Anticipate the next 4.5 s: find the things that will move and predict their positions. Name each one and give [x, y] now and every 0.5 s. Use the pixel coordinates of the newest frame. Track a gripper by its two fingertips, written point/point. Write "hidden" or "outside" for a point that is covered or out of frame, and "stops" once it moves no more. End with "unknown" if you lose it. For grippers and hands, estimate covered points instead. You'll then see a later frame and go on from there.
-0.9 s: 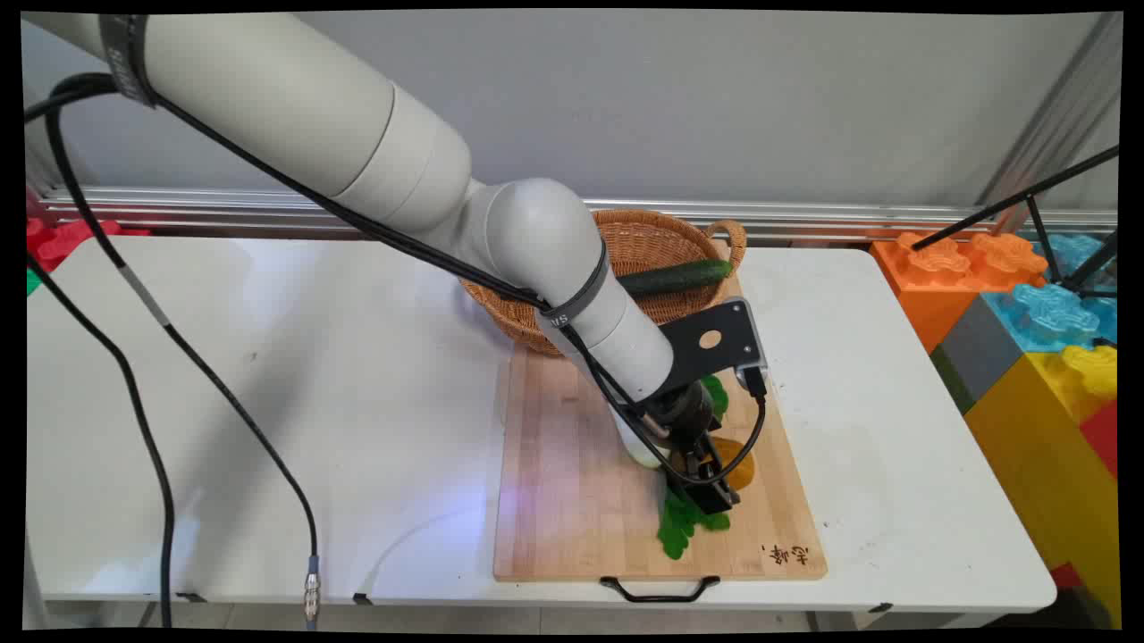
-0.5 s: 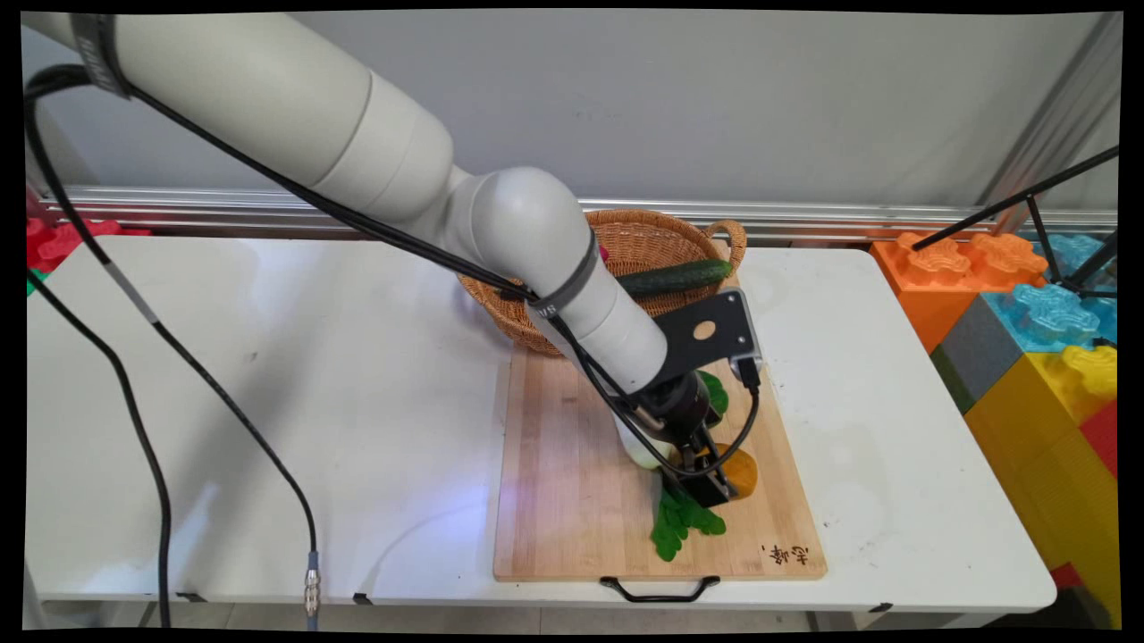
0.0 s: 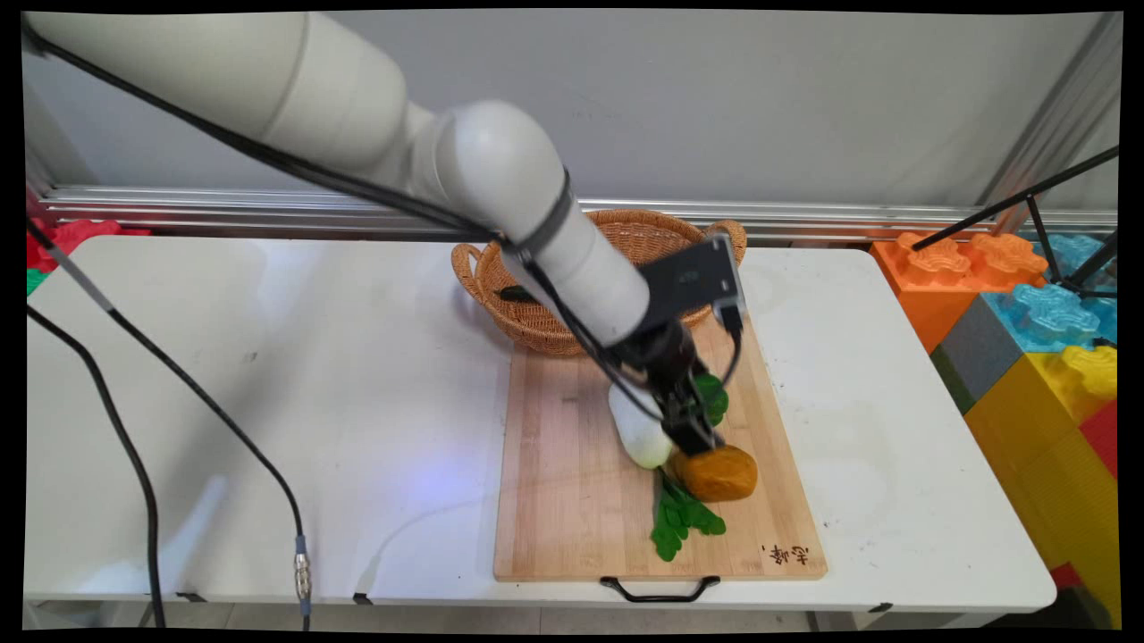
dark green cucumber: [617, 286] [617, 286] [617, 286] [617, 285] [617, 266] [621, 241] [635, 295] [641, 382] [663, 466] [670, 507]
black robot gripper: [704, 454]/[688, 391] [659, 321]/[646, 272] [640, 302]/[629, 261] [640, 302]/[633, 269] [643, 277]/[638, 252] [648, 256]/[643, 228] [665, 312]/[658, 281] [674, 398]/[667, 366] [697, 482]/[688, 447] [707, 528]/[698, 491]

